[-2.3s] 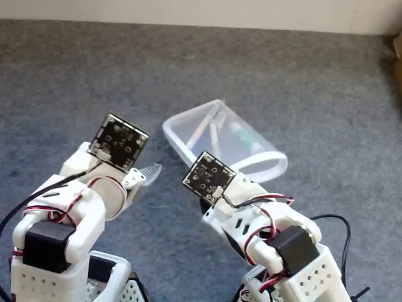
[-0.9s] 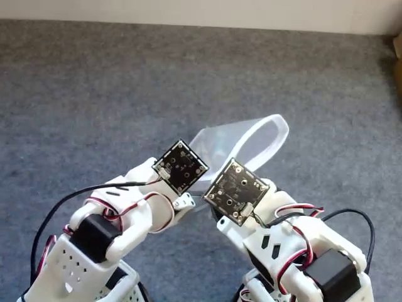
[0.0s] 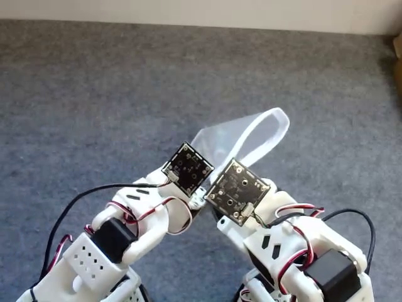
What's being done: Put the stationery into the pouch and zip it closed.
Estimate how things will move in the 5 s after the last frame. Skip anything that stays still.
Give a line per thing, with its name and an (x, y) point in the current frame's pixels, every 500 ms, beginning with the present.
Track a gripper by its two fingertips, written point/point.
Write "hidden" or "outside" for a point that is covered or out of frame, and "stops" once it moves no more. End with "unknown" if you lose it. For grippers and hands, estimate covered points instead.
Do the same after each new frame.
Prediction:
translucent mesh zipper pouch: (232, 155) (229, 147) (224, 140) (223, 137) (221, 135) (220, 134) (221, 135) (221, 137) (222, 138) (219, 139) (215, 139)
left gripper: (206, 165)/(212, 169) (207, 162)/(212, 166) (202, 158)/(207, 162) (196, 155)/(211, 162) (191, 151)/(215, 162) (188, 149)/(217, 162) (194, 153)/(215, 163) (200, 157)/(212, 163) (204, 160)/(210, 164) (201, 162)/(207, 166) (194, 164)/(201, 169)
right gripper: (209, 184)/(214, 180) (225, 170)/(230, 166) (236, 148)/(241, 144) (230, 151)/(235, 147) (224, 154)/(229, 151) (220, 153)/(225, 150) (225, 137)/(231, 134) (231, 120)/(237, 117) (239, 104)/(245, 101) (254, 93)/(259, 91) (254, 112)/(271, 104)

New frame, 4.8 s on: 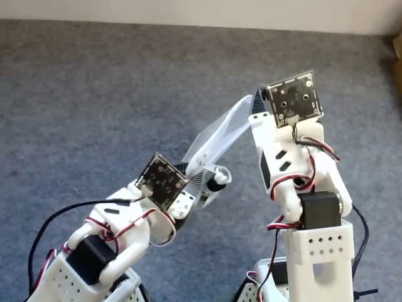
translucent mesh zipper pouch: (216, 140) (214, 137) (214, 137) (214, 138) (212, 135) (210, 132) (214, 136) (216, 139) stops
left gripper: (197, 165)/(203, 170) (191, 162)/(197, 167) (190, 163)/(197, 168) (190, 163)/(196, 168) (187, 159)/(194, 164) (189, 156)/(196, 159) (190, 160)/(197, 164) (191, 162)/(198, 168) (193, 159)/(199, 164) stops
right gripper: (259, 88)/(264, 87) (247, 148)/(283, 131) (211, 164)/(241, 142) (195, 170)/(212, 156) (195, 158)/(204, 150) (198, 149)/(208, 140) (197, 147)/(206, 139) (199, 141)/(208, 134) (213, 116)/(223, 111) (230, 101)/(240, 98) (251, 89)/(264, 89)

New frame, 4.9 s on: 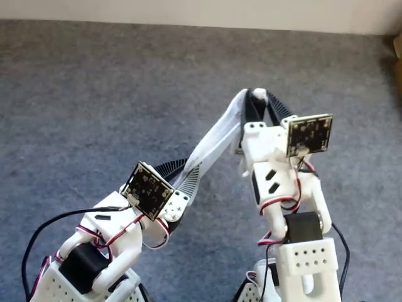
translucent mesh zipper pouch: (216, 140) (220, 141) (224, 142) (215, 136) (202, 130) (193, 129) (184, 127) (189, 150) (193, 173) (197, 191) (195, 191)
left gripper: (194, 159)/(200, 164) (196, 160)/(202, 165) (198, 160)/(204, 166) (189, 156)/(196, 160) (180, 151)/(187, 155) (175, 147)/(182, 153) (170, 143)/(177, 151) (165, 147)/(173, 157) (160, 151)/(169, 164) (149, 155)/(160, 168) (118, 157)/(125, 162)
right gripper: (249, 89)/(261, 89) (261, 86)/(274, 87) (274, 86)/(292, 85) (293, 105)/(331, 106) (295, 125)/(336, 127) (282, 137)/(309, 138) (269, 150)/(282, 148) (269, 150)/(281, 148) (269, 150)/(281, 148) (269, 151)/(279, 150) (265, 157)/(271, 157)

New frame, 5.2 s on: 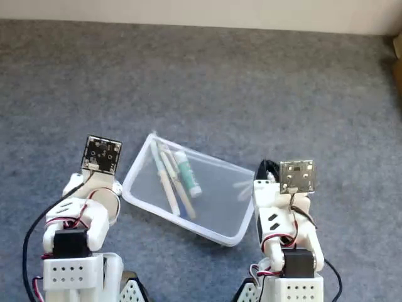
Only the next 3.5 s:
left gripper: (106, 159)/(111, 160) (109, 166)/(115, 167) (110, 172)/(116, 173) (101, 176)/(107, 177) (96, 179)/(102, 179) stops
right gripper: (264, 159)/(268, 160) (268, 168)/(273, 168) (272, 176)/(277, 175) (273, 179)/(278, 178) stops

